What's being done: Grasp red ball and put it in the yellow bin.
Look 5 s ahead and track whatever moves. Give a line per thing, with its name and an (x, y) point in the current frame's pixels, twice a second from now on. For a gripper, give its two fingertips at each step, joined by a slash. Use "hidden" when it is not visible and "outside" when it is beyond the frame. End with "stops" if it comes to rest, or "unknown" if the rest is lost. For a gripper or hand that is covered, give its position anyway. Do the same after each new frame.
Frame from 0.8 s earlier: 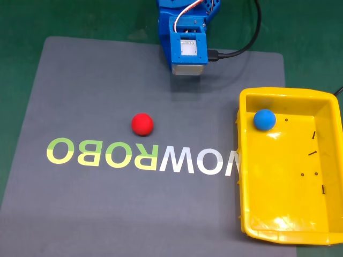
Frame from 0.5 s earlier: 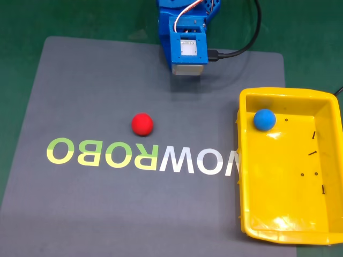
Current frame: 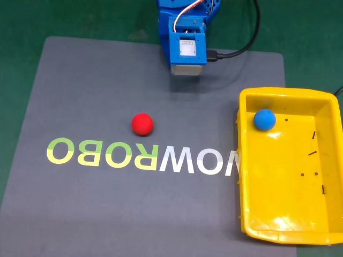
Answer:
red ball: (142, 124) (142, 124) (142, 124) (142, 124) (142, 124) (142, 124) hidden hidden (234, 119) (268, 114) (294, 112)
blue robot gripper: (172, 70)/(180, 70) (167, 76)/(198, 75) (153, 91)/(186, 91) (140, 107)/(174, 107) (126, 123)/(162, 123) (128, 124)/(157, 125) (129, 124)/(150, 125) (158, 126)/(181, 125) (222, 129)/(247, 124) (257, 125)/(282, 117) (285, 121)/(311, 111)

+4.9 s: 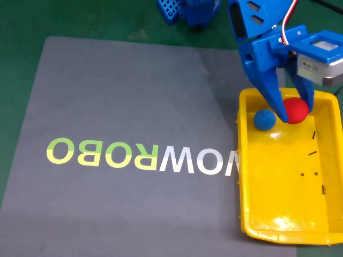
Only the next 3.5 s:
red ball: (295, 110) (289, 121) (284, 132) stops
blue robot gripper: (285, 122)/(310, 111) (285, 121)/(315, 107) (285, 121)/(320, 104) (253, 111)/(270, 102) (201, 95)/(208, 93) (176, 79)/(183, 78) (176, 72)/(183, 72) (176, 72)/(183, 72)

